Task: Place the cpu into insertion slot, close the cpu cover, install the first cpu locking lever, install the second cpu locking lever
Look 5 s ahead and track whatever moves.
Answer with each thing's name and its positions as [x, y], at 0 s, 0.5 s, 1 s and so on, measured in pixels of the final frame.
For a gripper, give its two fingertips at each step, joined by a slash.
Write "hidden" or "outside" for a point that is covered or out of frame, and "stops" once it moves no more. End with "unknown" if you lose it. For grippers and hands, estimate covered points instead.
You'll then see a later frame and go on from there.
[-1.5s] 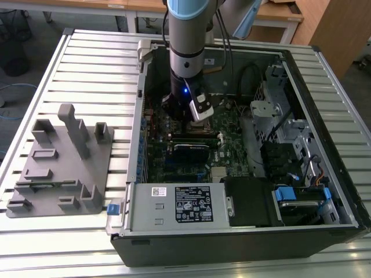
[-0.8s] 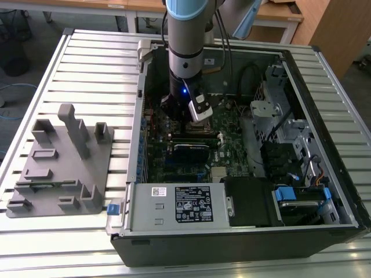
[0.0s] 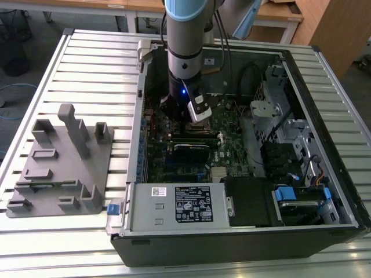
black robot gripper: [181, 134]/[184, 134] [181, 133]/[184, 133] [181, 131]/[184, 131] [181, 130]/[184, 130] [181, 129]/[184, 129] [183, 129]/[186, 129] [185, 128]/[187, 128] [186, 127]/[189, 127] [188, 126]/[191, 126] [190, 125]/[193, 125] [192, 123]/[194, 123]

